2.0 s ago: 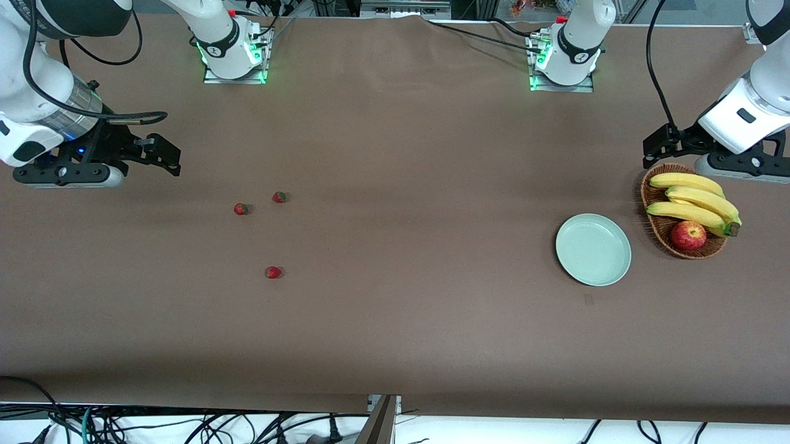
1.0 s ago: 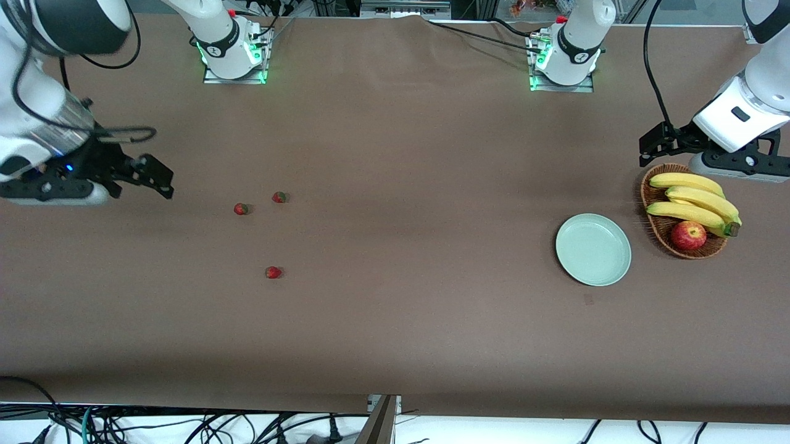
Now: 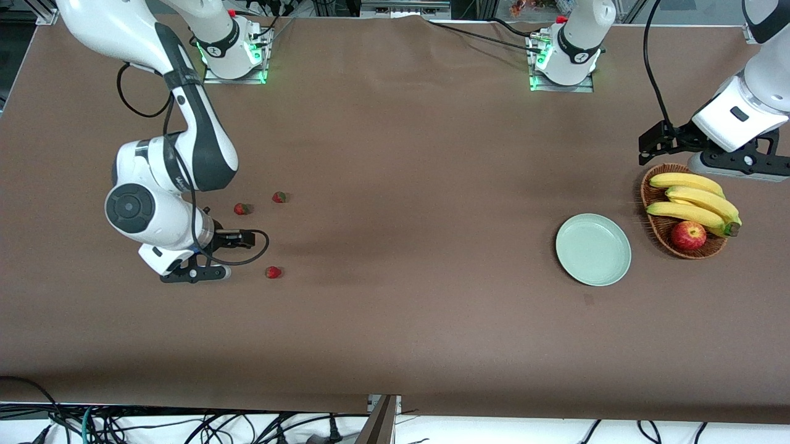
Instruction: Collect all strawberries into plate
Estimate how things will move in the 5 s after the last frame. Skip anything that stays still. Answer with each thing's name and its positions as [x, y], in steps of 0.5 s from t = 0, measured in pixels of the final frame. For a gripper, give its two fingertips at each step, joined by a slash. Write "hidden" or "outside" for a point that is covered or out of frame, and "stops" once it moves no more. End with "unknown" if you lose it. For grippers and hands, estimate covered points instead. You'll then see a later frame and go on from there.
red strawberry: [273, 273] [273, 273] [273, 273] [273, 273] [310, 274] [387, 260] [458, 249] [490, 262] [496, 268] [495, 271] hidden
robot's left gripper: [641, 161]/[691, 167] [641, 161]/[691, 167] [641, 160]/[691, 166] [640, 160]/[690, 166] [640, 159]/[689, 165] [639, 159]/[688, 165] [639, 159]/[688, 165] [639, 159]/[688, 165] [621, 145]/[668, 153] [566, 183]/[606, 191] [495, 239]/[529, 245]
robot's right gripper: [209, 248]/[246, 245] [250, 259]/[284, 255] [257, 270]/[288, 267] [269, 273]/[283, 272] [299, 274]/[312, 274] [389, 260]/[401, 263] [463, 229]/[475, 231] [457, 234]/[478, 238] [398, 251]/[422, 255] [287, 237]/[312, 238] [266, 192]/[290, 194]

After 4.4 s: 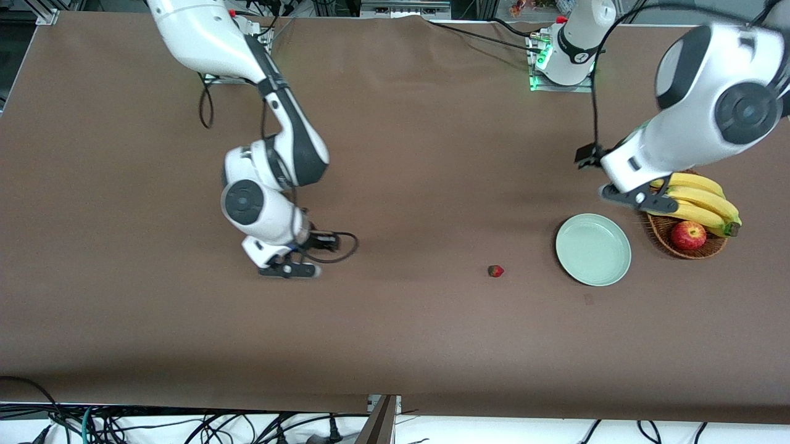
red strawberry: hidden hidden hidden hidden hidden hidden hidden hidden [442, 238] [459, 231] [457, 228]
robot's left gripper: [581, 166]/[622, 175] [512, 231]/[547, 237] [477, 253]/[509, 261] [486, 268]/[511, 277] [492, 272]/[504, 276] [539, 261]/[552, 266] [605, 255]/[617, 263] [599, 243]/[609, 250] [606, 242]/[624, 255] [605, 227]/[639, 247] [558, 225]/[590, 236]
robot's right gripper: [305, 248]/[331, 248] [267, 199]/[292, 201] [265, 195]/[288, 197] [282, 205]/[290, 205] [292, 210]/[299, 211] [278, 207]/[297, 210] [281, 208]/[293, 210] [308, 227]/[320, 228] [421, 242]/[432, 244] [455, 227]/[470, 229] [393, 234]/[420, 241]

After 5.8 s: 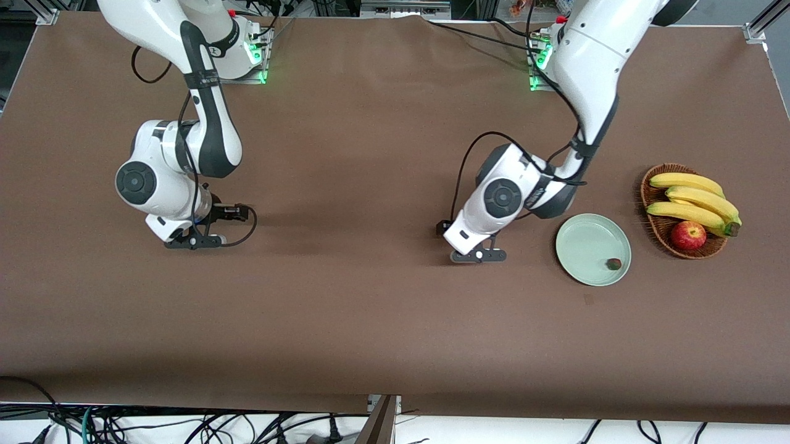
robot's left gripper: [445, 233]/[477, 233] [435, 227]/[465, 225] [446, 226]/[457, 225] [485, 226]/[496, 226] [561, 230]/[572, 234] [571, 227]/[581, 231] [566, 226]/[582, 233] [582, 219]/[613, 232] [593, 214]/[630, 230] [600, 188]/[644, 204] [600, 186]/[644, 201]
robot's right gripper: [215, 219]/[242, 219] [232, 208]/[256, 209] [234, 210]/[254, 209] [234, 211]/[248, 210] [239, 213]/[241, 213] [255, 221]/[258, 221] [219, 221]/[239, 219] [215, 216]/[232, 216] [220, 217]/[233, 216] [235, 224]/[249, 223] [352, 237]/[366, 239]

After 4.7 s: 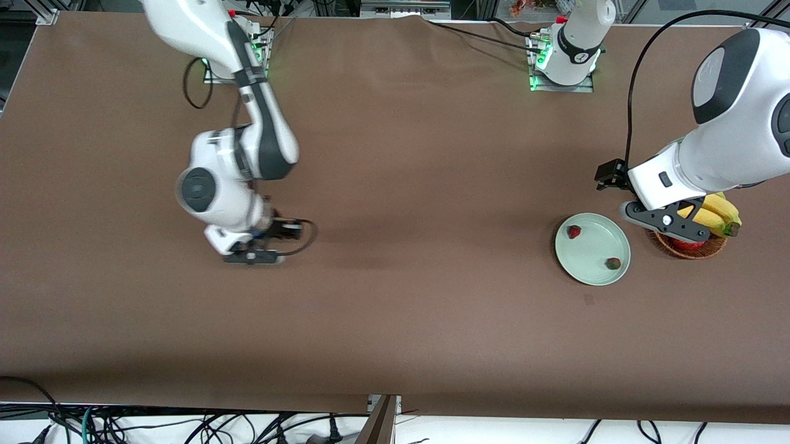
robot's left gripper: [601, 186]/[645, 201] [598, 185]/[641, 201] [579, 186]/[619, 202] [538, 207]/[573, 223] [453, 200]/[486, 210] [432, 207]/[463, 214] [432, 211]/[457, 215] [452, 211]/[466, 213] [539, 216]/[554, 223] [569, 228]/[578, 239] [575, 243]/[582, 257]
robot's right gripper: [284, 236]/[298, 237] [405, 237]/[418, 241] [435, 221]/[458, 229] [363, 228]/[398, 238] [282, 218]/[320, 227] [217, 193]/[258, 197] [189, 186]/[230, 186] [166, 181]/[209, 179] [160, 173]/[204, 170] [156, 176]/[201, 171] [150, 179]/[195, 175]

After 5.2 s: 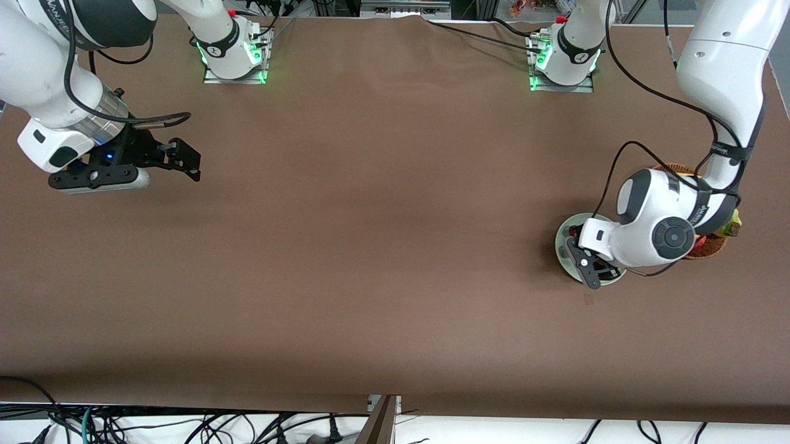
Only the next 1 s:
robot's left gripper: [576, 241]/[588, 265] [593, 227]/[617, 257] [606, 215]/[647, 235]
robot's right gripper: [150, 182]/[196, 178] [150, 190]/[196, 186] [156, 204]/[201, 200]

